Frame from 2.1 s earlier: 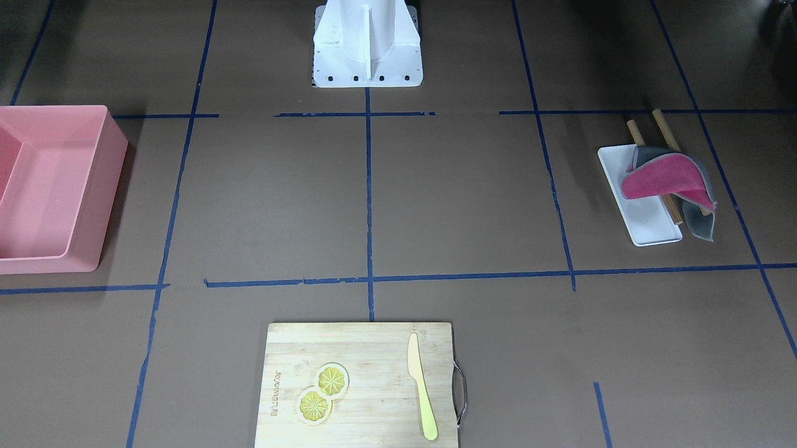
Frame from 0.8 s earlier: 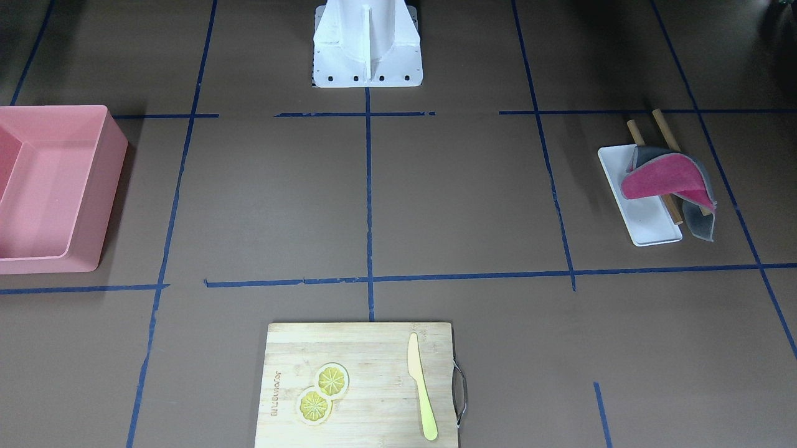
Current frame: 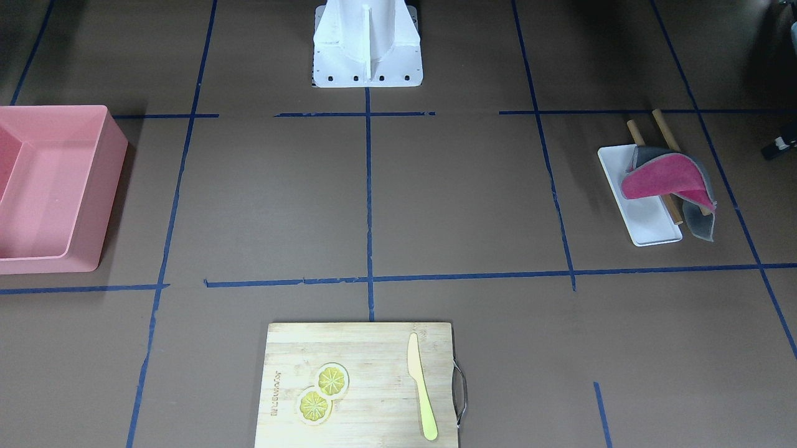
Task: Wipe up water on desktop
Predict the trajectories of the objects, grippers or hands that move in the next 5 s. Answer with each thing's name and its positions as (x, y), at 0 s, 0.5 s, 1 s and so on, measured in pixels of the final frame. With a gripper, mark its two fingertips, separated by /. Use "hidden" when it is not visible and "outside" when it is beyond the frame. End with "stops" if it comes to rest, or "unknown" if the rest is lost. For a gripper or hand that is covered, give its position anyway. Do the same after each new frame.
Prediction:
pink and grey cloth: (673, 185) (673, 185) (673, 185) (673, 185) (673, 185) (674, 184) (684, 178) (695, 171) (619, 183) (541, 195) (463, 208)
robot's left gripper: (796, 159)/(762, 153) (743, 166)/(712, 161) (731, 174)/(701, 169) (718, 176)/(690, 171) (699, 175)/(693, 174) (695, 172)/(694, 172) (721, 157)/(721, 156) (726, 151)/(725, 151) (660, 160)/(659, 160) (556, 186)/(555, 186) (457, 189)/(456, 189)
robot's right gripper: outside outside outside outside outside outside outside outside outside (86, 186)/(40, 206) (196, 167)/(150, 194)

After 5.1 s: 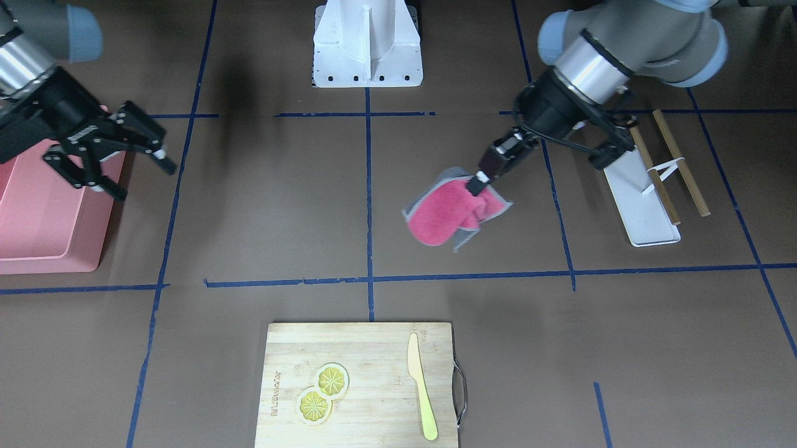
pink and grey cloth: (455, 209) (407, 204) (382, 186) (359, 167) (346, 154) (349, 154) (349, 154) (345, 152) (327, 149) (294, 155) (261, 162)
robot's left gripper: (449, 189)/(449, 189) (419, 183)/(418, 183) (382, 157)/(381, 157) (359, 140)/(358, 140) (356, 137)/(355, 137) (356, 139)/(355, 139) (359, 139)/(353, 139) (379, 135)/(345, 137) (397, 148)/(364, 150) (483, 165)/(449, 171) (605, 170)/(562, 171)
robot's right gripper: (211, 163)/(165, 192) (323, 131)/(283, 168) (343, 137)/(303, 169) (355, 132)/(316, 163) (355, 137)/(327, 159) (344, 149)/(342, 151) (344, 149)/(341, 151) (342, 146)/(339, 148) (319, 145)/(317, 147) (283, 146)/(280, 147) (253, 155)/(250, 156)

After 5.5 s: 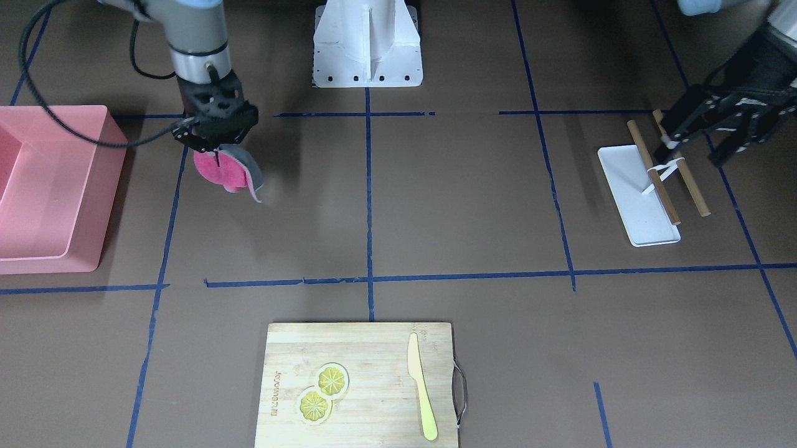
pink and grey cloth: (229, 168) (221, 192) (224, 204) (252, 194) (268, 187) (284, 181) (259, 199) (231, 218) (228, 221) (262, 202) (295, 183)
robot's left gripper: (707, 161)/(657, 159) (783, 148)/(729, 145) outside/(744, 137) outside/(758, 136) outside/(784, 138) outside/(785, 138) outside/(785, 137) outside/(786, 137) outside/(790, 136) outside/(795, 137) outside
robot's right gripper: (226, 162)/(222, 162) (195, 192)/(192, 192) (212, 196)/(209, 196) (239, 180)/(236, 181) (277, 162)/(275, 162) (282, 167)/(279, 167) (239, 205)/(236, 206) (205, 226)/(202, 227) (220, 219)/(217, 219) (260, 186)/(257, 187) (287, 166)/(285, 166)

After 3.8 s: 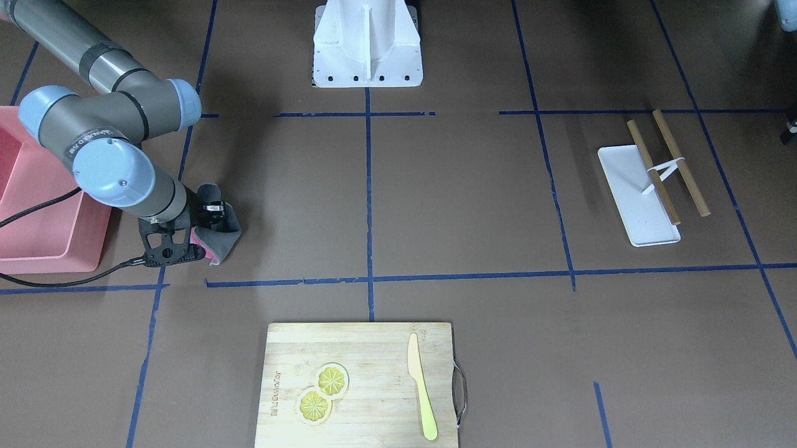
pink and grey cloth: (214, 229) (248, 210) (281, 191) (274, 182) (176, 168) (78, 154) (61, 169) (50, 186) (40, 200) stops
robot's left gripper: outside/(787, 137) outside/(793, 137) outside outside outside stops
robot's right gripper: (209, 225)/(206, 226) (242, 202)/(240, 203) (281, 171)/(278, 172) (273, 169)/(271, 170) (197, 173)/(193, 174) (67, 145)/(64, 145) outside outside outside outside outside

